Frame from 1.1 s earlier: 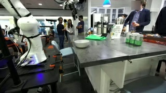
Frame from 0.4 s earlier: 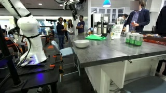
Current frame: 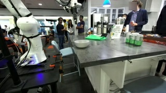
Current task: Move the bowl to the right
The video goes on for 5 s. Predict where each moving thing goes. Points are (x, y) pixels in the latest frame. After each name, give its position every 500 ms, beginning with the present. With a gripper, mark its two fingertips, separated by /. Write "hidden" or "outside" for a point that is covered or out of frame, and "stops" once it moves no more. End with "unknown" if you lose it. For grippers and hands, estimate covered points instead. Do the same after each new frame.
white bowl: (82, 44) (82, 44) (82, 44) (82, 43) (82, 43) (85, 43) (89, 42) (89, 45) (87, 47) (88, 47) (92, 47)
gripper: (76, 24)/(77, 24) (77, 33)/(79, 32) (79, 41)/(80, 38) (78, 45)/(80, 43) (81, 45)/(82, 44) (84, 43)/(84, 43) (86, 43)/(87, 43) (85, 47)/(86, 47) (82, 49)/(82, 49) (81, 49)/(82, 49) (85, 46)/(86, 46)

